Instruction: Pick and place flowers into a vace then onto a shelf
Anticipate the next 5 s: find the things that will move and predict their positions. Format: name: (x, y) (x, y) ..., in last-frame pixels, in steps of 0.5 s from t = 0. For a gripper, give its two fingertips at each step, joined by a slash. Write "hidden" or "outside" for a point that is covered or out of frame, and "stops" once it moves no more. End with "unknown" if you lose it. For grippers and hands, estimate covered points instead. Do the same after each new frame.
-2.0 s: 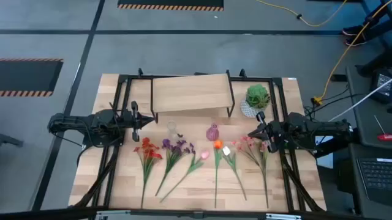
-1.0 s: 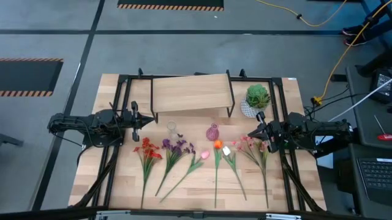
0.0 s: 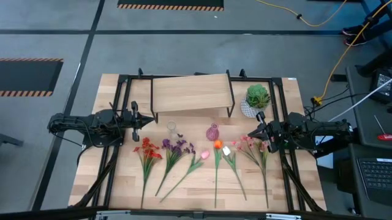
robot's right gripper: (249, 136)/(249, 135) (249, 136)/(249, 135) (249, 136)/(249, 135) (249, 136)/(249, 135) (249, 136)/(249, 135) (249, 136)/(249, 135) (249, 136)/(249, 135) (249, 136)/(249, 135) (248, 133)/(248, 132) (248, 129)/(248, 129) (247, 120)/(247, 119)

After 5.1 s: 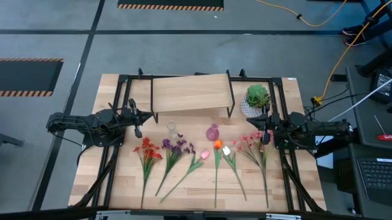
robot's left gripper: (154, 114)/(154, 114) (157, 112)/(157, 112) (163, 118)/(163, 118) stops
robot's right gripper: (247, 120)/(247, 119) (245, 119)/(245, 119) (240, 120)/(240, 120) (239, 129)/(239, 129) (244, 135)/(244, 135) (253, 150)/(253, 150) (260, 162)/(260, 162) (261, 164)/(261, 164) (263, 167)/(264, 167) (262, 169)/(268, 167) (261, 174)/(269, 171)

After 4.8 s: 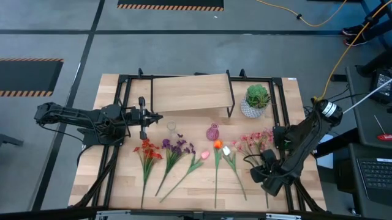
pink blossom sprig: (256, 153) (256, 153) (256, 153) (255, 153) (254, 149) (254, 145) (253, 141) (246, 126) (243, 115) (235, 119) (225, 124)
robot's right gripper: (262, 171)/(270, 169) (260, 172)/(268, 171) (260, 171)/(268, 170) (260, 170)/(264, 170) (263, 170)/(263, 170) (263, 165)/(263, 165) (262, 159)/(262, 159) (255, 145)/(255, 145) (251, 132)/(251, 132) (246, 137)/(246, 137) (243, 131)/(243, 131)

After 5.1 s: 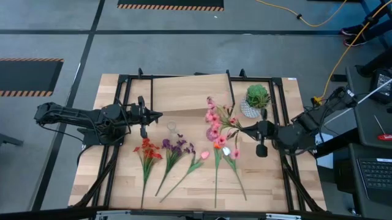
pink blossom sprig: (223, 125) (236, 122) (240, 117) (236, 112) (230, 106) (224, 103) (214, 107) (209, 110) stops
robot's right gripper: (241, 130)/(241, 130) (239, 122)/(239, 122) (238, 117)/(238, 117) (232, 111)/(232, 111) (222, 112)/(222, 112) (220, 113)/(220, 113) (215, 116)/(215, 116) (212, 117)/(212, 117) (216, 118)/(216, 118) (215, 120)/(215, 120) (213, 121)/(213, 121)

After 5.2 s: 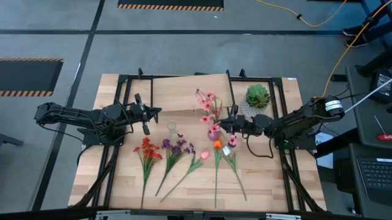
pink blossom sprig: (212, 112) (210, 114) (205, 114) stops
robot's left gripper: (162, 109)/(162, 109) (162, 109)/(162, 109) (162, 109)/(162, 109) (162, 109)/(162, 109) (162, 110)/(162, 110) (163, 116)/(163, 117) (164, 128)/(164, 128) (167, 139)/(167, 139) (165, 143)/(165, 143) stops
robot's right gripper: (214, 122)/(214, 122) (213, 124)/(213, 124) (213, 125)/(213, 121) (215, 125)/(216, 120) (221, 122)/(222, 116) (227, 121)/(228, 115) (228, 128)/(228, 127) (224, 148)/(224, 148) (225, 161)/(225, 161) (233, 161)/(233, 161) (231, 162)/(233, 158)

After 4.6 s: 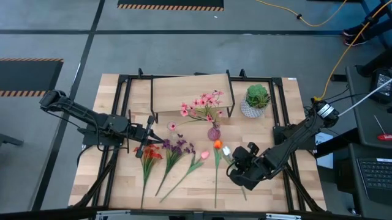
robot's right gripper: (233, 162)/(233, 161) (231, 162)/(234, 158) (232, 168)/(236, 163) (231, 171)/(235, 167) (232, 169)/(236, 165) (233, 170)/(237, 166) (231, 168)/(235, 164) (232, 168)/(235, 165) (233, 168)/(233, 168) (240, 164)/(240, 164) (238, 161)/(238, 161)

